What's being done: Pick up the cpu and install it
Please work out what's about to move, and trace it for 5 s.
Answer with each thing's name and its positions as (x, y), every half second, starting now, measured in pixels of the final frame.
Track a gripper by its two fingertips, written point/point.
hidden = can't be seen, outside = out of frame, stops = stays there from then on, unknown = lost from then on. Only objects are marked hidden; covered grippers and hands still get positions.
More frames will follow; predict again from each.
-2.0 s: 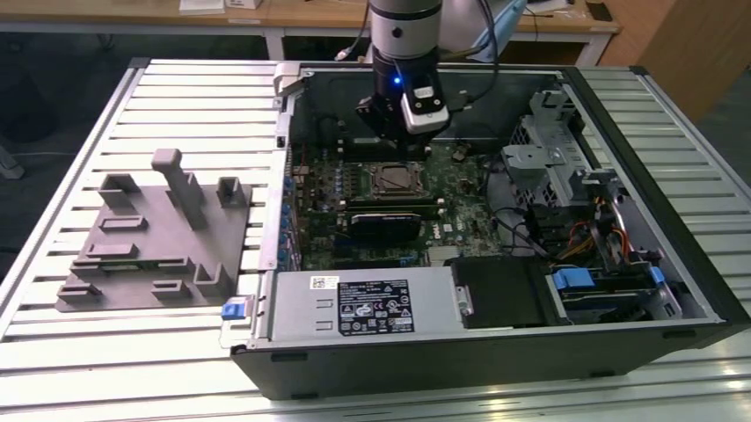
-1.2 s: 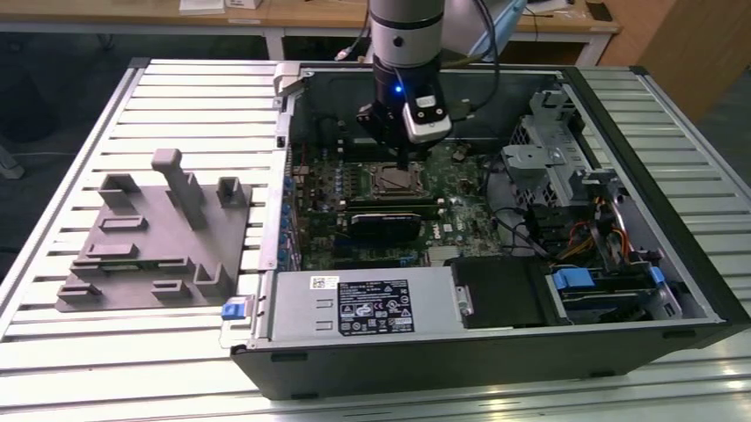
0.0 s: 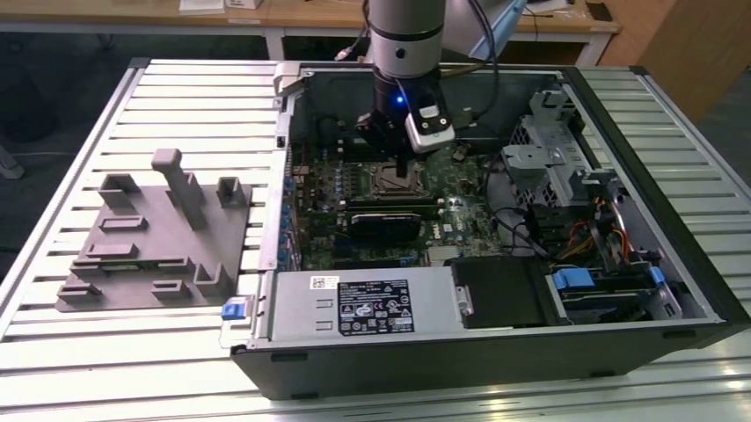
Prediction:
gripper: (402, 178)/(402, 178) (402, 183)/(401, 183) (400, 186)/(400, 186) (397, 188)/(397, 188) (393, 187)/(393, 187) (389, 188)/(389, 188) (387, 191)/(386, 191) (385, 194)/(385, 194) stops

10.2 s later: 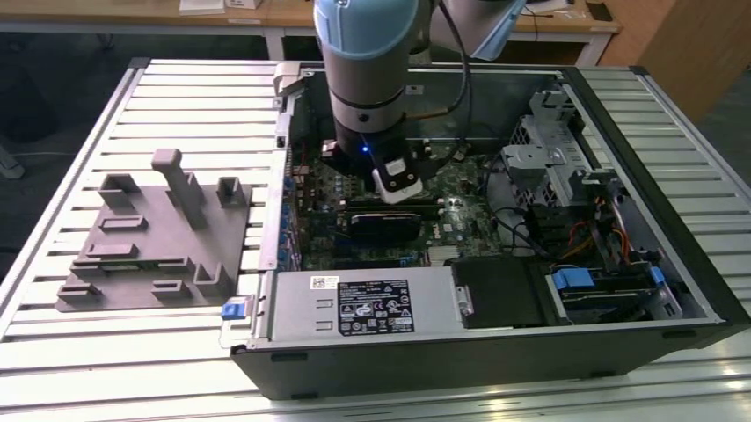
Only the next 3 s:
gripper: (371, 191)/(371, 191) (375, 192)/(374, 192) (381, 190)/(380, 190) (384, 185)/(384, 185) (387, 180)/(386, 180) (392, 180)/(392, 180) (397, 181)/(397, 181)

